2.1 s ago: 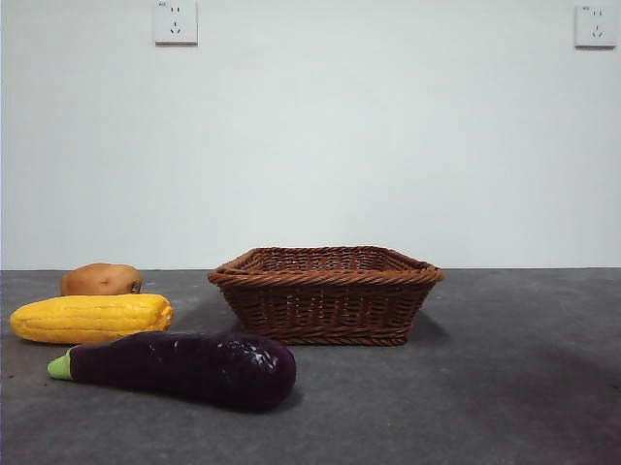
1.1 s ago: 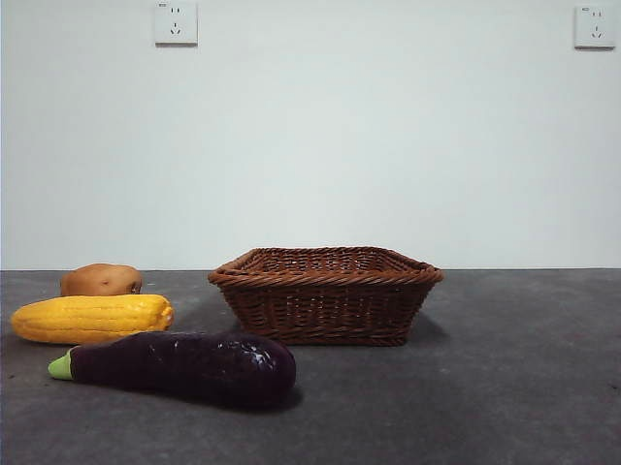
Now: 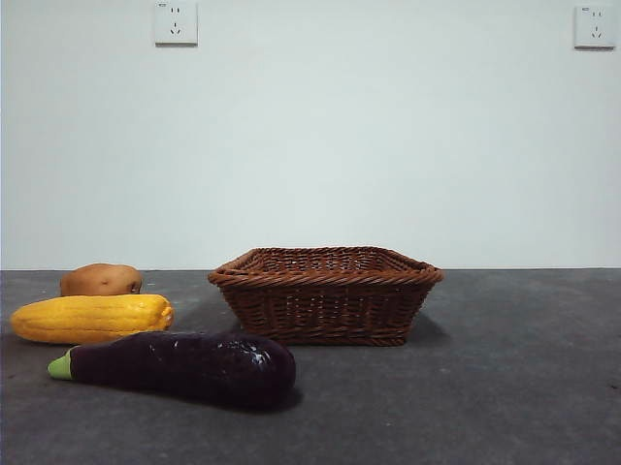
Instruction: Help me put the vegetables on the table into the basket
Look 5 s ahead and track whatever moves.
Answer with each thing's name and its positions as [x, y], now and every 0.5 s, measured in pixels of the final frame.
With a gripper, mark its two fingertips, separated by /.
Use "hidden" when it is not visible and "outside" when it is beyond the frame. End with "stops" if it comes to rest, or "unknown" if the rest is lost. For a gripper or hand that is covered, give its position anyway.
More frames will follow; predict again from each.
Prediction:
brown wicker basket: [326, 294] [326, 294] [326, 294] [326, 294] [327, 294] [341, 274] [393, 140] [466, 64] [477, 85] [477, 94] [477, 96]
left gripper: outside outside outside outside outside [25, 15]/[0, 52] [43, 56]/[0, 97] [70, 88]/[28, 117] [86, 171]/[68, 171] [101, 298]/[98, 268] [122, 336]/[119, 300]
right gripper: outside outside [404, 114]/[475, 154] [370, 231]/[440, 252] [365, 267]/[423, 277] [392, 249]/[403, 246] [435, 104]/[447, 101] [506, 14]/[518, 12] [509, 34]/[523, 31] [513, 51]/[527, 47] [514, 54]/[528, 50]

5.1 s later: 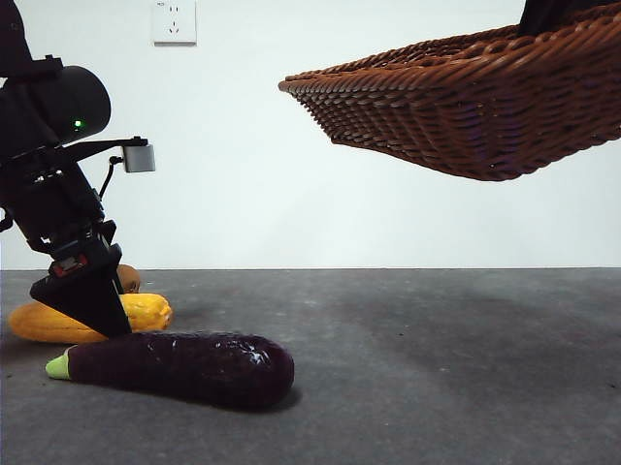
brown wicker basket: [477, 96] [477, 94] [479, 130] [457, 205] [396, 226] [398, 230] [410, 235] [446, 243] [464, 248] [460, 248] [452, 243]
yellow corn cob: [92, 319] [85, 318] [66, 241] [127, 108] [315, 118] [367, 189] [417, 231] [462, 237] [510, 244] [521, 243] [511, 237]
brown potato: [100, 291] [100, 291] [100, 291] [100, 291] [100, 291] [100, 291] [100, 291] [100, 291] [100, 291] [100, 291] [106, 262]
left gripper: [126, 339]/[122, 302] [121, 337]/[117, 309] [105, 253]/[99, 230] [179, 109]/[155, 97] [392, 108]/[333, 109] [440, 170]/[373, 173] [394, 103]/[305, 132] [152, 99]/[167, 94] [59, 215]/[143, 193] [59, 293]/[143, 269] [70, 277]/[143, 262]
right gripper: [514, 54]/[528, 50] [513, 52]/[526, 48] [514, 85]/[528, 81] [485, 154]/[499, 150] [413, 165]/[428, 161] [415, 169]/[430, 165] [426, 175]/[441, 171] [467, 181]/[482, 177] [485, 184]/[500, 179] [478, 181]/[494, 176] [474, 178]/[490, 173]

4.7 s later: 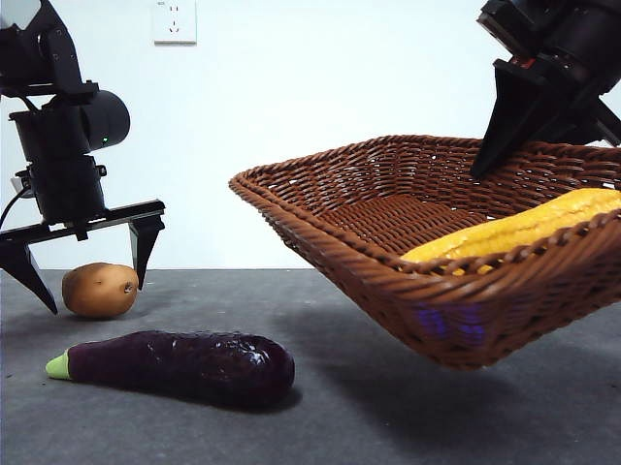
brown wicker basket: [454, 245] [450, 241] [444, 242] [393, 236] [401, 235] [432, 215] [481, 156] [520, 87] [522, 85] [524, 84] [521, 172]
yellow corn cob: [518, 240] [504, 234] [473, 227] [427, 229] [436, 227] [474, 206] [527, 144] [570, 74] [574, 72] [577, 71] [599, 155]
brown potato: [100, 291] [111, 232] [161, 21] [302, 125] [337, 198] [377, 183] [468, 120] [552, 46] [555, 43] [557, 43] [547, 124]
purple eggplant: [177, 368] [177, 368] [177, 368] [177, 368] [177, 368] [177, 368] [177, 368] [177, 368] [176, 371] [143, 285] [117, 31]
left gripper: [56, 313]/[140, 290] [83, 240]/[147, 232] [140, 20]/[184, 20] [353, 122]/[284, 119] [335, 188]/[286, 173] [189, 115]/[183, 86] [130, 148]/[149, 132] [181, 343]/[205, 317] [218, 380]/[227, 352] [192, 288]/[199, 267] [159, 3]/[160, 2]
right gripper: [474, 178]/[489, 173] [475, 178]/[490, 174] [467, 184]/[482, 179] [411, 177]/[427, 172] [414, 174]/[430, 170] [446, 159]/[461, 154] [524, 110]/[539, 106] [600, 53]/[614, 50] [603, 51]/[617, 48] [605, 50]/[619, 47] [581, 115]/[595, 111]

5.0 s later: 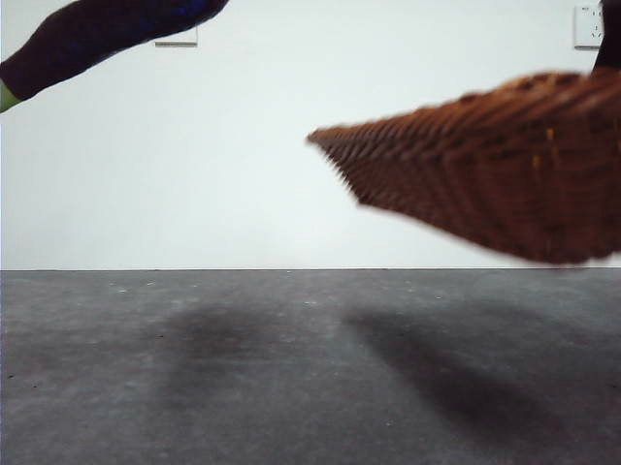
brown wicker basket: [524, 167] [438, 296] [422, 315] [415, 313] [416, 310] [425, 289] [490, 249] [519, 279] [522, 309] stops
yellow corn cob: [602, 150] [538, 276] [529, 284] [523, 284] [503, 290] [485, 272] [541, 237] [572, 274] hidden hidden hidden
brown potato: [553, 120] [407, 207] [375, 227] [349, 234] [342, 250] [351, 239] [440, 219] [488, 256] [494, 283] stops
purple eggplant: [112, 29] [256, 90] [354, 169] [363, 235] [357, 238] [374, 228] [467, 212] [511, 253] [515, 286] stops
left gripper: [153, 0]/[155, 0] [291, 75]/[283, 58] [389, 168]/[374, 152] [408, 190]/[386, 175] [278, 21]/[301, 0] outside outside outside outside outside outside
right gripper: [585, 111]/[600, 108] [472, 192]/[488, 187] [459, 198]/[475, 193] [443, 197]/[459, 192] [439, 200]/[454, 195] [454, 195]/[469, 191] [528, 189]/[541, 186] [564, 240]/[576, 237] [569, 279]/[582, 277] [554, 227]/[608, 248] outside

